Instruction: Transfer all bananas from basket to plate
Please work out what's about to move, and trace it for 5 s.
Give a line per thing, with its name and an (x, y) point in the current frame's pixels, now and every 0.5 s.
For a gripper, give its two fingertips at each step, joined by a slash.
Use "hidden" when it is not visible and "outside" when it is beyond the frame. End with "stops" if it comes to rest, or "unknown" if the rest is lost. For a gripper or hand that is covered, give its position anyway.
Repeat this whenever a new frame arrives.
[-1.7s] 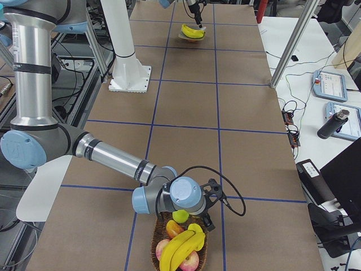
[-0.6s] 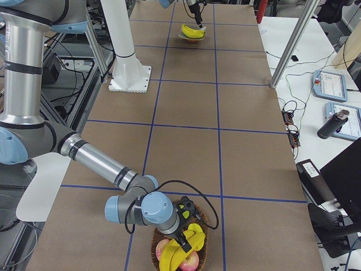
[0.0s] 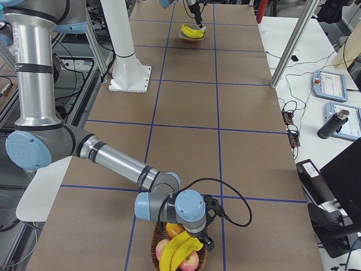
yellow banana: (186, 251) (186, 251) (186, 251) (186, 251) (185, 252) (186, 252) (189, 250) (191, 248) (197, 244) (206, 237) (215, 230)
robot's right gripper: (191, 226)/(206, 245) (189, 231)/(201, 248) (186, 240)/(196, 255) (187, 242)/(196, 255) (186, 240)/(195, 254) (184, 241)/(193, 255) (188, 242)/(194, 251) (192, 238)/(199, 248) (194, 238)/(201, 247) (196, 241)/(203, 251) (215, 220)/(223, 230)

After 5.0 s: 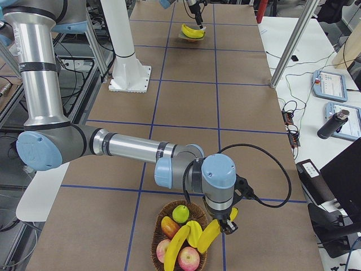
yellow banana: (215, 230) (226, 184) (230, 140) (229, 98) (222, 75) (214, 57) (207, 45) (200, 40) (196, 38) (192, 37) (190, 36)
robot's left gripper: (202, 24)/(201, 30) (203, 26)/(203, 31) (207, 28)/(207, 32) (207, 31)/(206, 32) (203, 33)/(201, 31) (199, 34)/(196, 30) (193, 37)/(188, 33) (190, 38)/(185, 33) (189, 40)/(183, 34) stops
robot's right gripper: (215, 220)/(223, 230) (231, 182)/(237, 191) (231, 132)/(235, 140) (231, 92)/(232, 99) (227, 67)/(225, 74) (217, 51)/(215, 58) (207, 40)/(207, 48) (200, 38)/(200, 45) (194, 34)/(195, 42) (192, 33)/(193, 41) (191, 32)/(192, 40)

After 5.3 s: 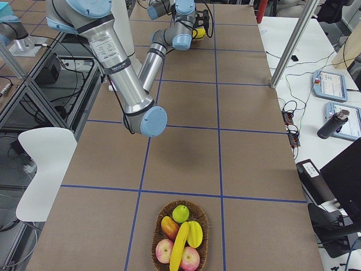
robot's left gripper: (186, 41)/(180, 36) (184, 42)/(181, 39) (184, 42)/(181, 39) (183, 42)/(181, 40) (184, 43)/(181, 41) (183, 42)/(181, 40) (184, 43)/(182, 41) (186, 39)/(185, 39) (190, 35)/(190, 38) (190, 32)/(190, 36) (190, 32)/(189, 36)
robot's right gripper: (190, 31)/(191, 39) (190, 31)/(190, 38) (189, 26)/(191, 41) (195, 27)/(196, 43) (210, 42)/(210, 57) (214, 47)/(214, 62) (217, 55)/(218, 70) (227, 86)/(229, 102) (222, 131)/(228, 147) (218, 148)/(225, 165) (219, 149)/(225, 166)

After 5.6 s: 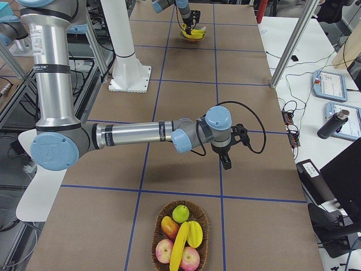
long yellow banana: (179, 247) (179, 247) (179, 247) (179, 247) (179, 247) (179, 247) (181, 244) (184, 240) (186, 237) (204, 203) (215, 161)
robot's right gripper: (219, 149)/(226, 166) (211, 160)/(218, 178) (193, 189)/(204, 207) (182, 212)/(198, 227) (175, 228)/(192, 242) (174, 233)/(189, 245) (178, 235)/(186, 242) (181, 231)/(188, 237) (187, 223)/(195, 230) (203, 194)/(210, 201) (228, 149)/(234, 157)

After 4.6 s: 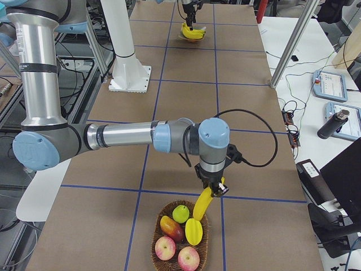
long yellow banana: (206, 199) (216, 155) (226, 110) (226, 80) (221, 63) (216, 50) (210, 44) (204, 38) (200, 34) (197, 32) (195, 31)
robot's left gripper: (194, 25)/(191, 32) (194, 27)/(192, 33) (194, 28)/(192, 32) (195, 34)/(192, 33) (196, 34)/(192, 30) (196, 34)/(193, 29) (196, 33)/(192, 28) (193, 33)/(189, 26) (192, 33)/(186, 26) (192, 36)/(187, 29) (191, 37)/(185, 30)
robot's right gripper: (207, 187)/(214, 194) (230, 144)/(236, 151) (232, 100)/(235, 107) (229, 72)/(229, 79) (227, 54)/(225, 61) (219, 44)/(217, 51) (212, 35)/(211, 42) (205, 31)/(204, 38) (201, 28)/(201, 35) (197, 27)/(197, 34) (196, 27)/(196, 34)

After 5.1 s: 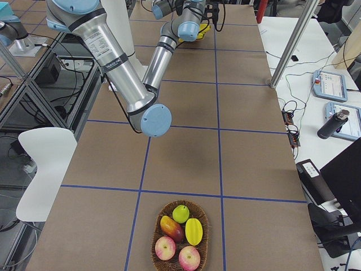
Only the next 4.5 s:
long yellow banana: (194, 31) (193, 31) (191, 31) (191, 30) hidden (192, 32) (193, 30) (196, 26) (199, 24) (200, 24)
robot's left gripper: (190, 37)/(184, 30) (189, 38)/(184, 31) (187, 38)/(184, 34) (187, 39)/(184, 35) (187, 41)/(185, 38) (188, 42)/(186, 41) (191, 35)/(189, 36) (194, 30)/(192, 33) (196, 26)/(193, 30) (199, 25)/(195, 29)
robot's right gripper: (195, 27)/(195, 34) (194, 25)/(194, 33) (193, 25)/(193, 32) (194, 21)/(194, 35) (203, 21)/(203, 38) (221, 40)/(220, 57) (233, 74)/(234, 91) (231, 118)/(237, 135) (227, 148)/(236, 166) (227, 150)/(237, 168)

